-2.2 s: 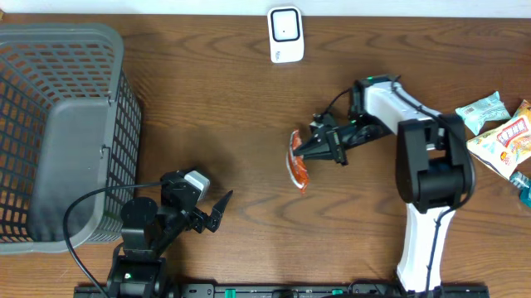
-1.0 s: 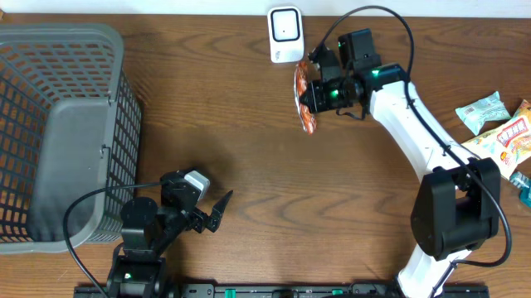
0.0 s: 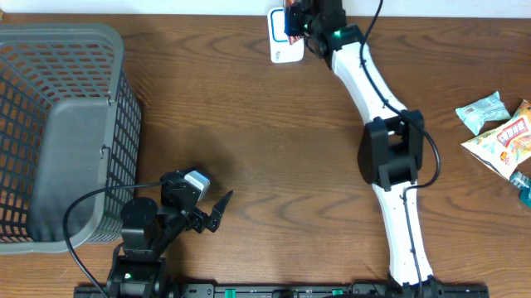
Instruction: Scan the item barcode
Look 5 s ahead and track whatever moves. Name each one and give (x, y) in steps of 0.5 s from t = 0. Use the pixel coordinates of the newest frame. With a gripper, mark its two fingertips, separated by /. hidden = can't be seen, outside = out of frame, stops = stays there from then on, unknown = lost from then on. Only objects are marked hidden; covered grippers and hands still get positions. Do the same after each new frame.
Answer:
red candy bar: (291, 18) (285, 24) (375, 52) (445, 88) (459, 99) (452, 98) stops
robot's right gripper: (290, 9)/(290, 9) (284, 15)/(284, 15) (385, 42)/(385, 42) (467, 91)/(468, 91) (450, 71)/(493, 88) (423, 46)/(473, 69) (438, 54)/(501, 77) (446, 64)/(517, 78) (449, 23)/(524, 30) (473, 31)/outside (453, 105)/(528, 96)

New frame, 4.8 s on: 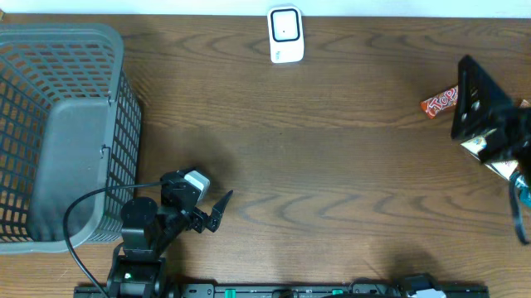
robot's right gripper: (463, 65)/outside (439, 141)/(506, 132) (412, 162)/(470, 154) (401, 160)/(453, 156) (397, 159)/(445, 160) (392, 166)/(437, 171) stops

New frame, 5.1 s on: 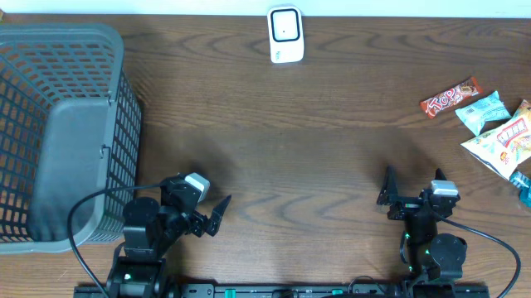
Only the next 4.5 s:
robot's left gripper: (195, 175)/(229, 197) (176, 161)/(217, 181) (160, 160)/(204, 171) (151, 167)/(195, 171) (146, 169)/(189, 170) stops

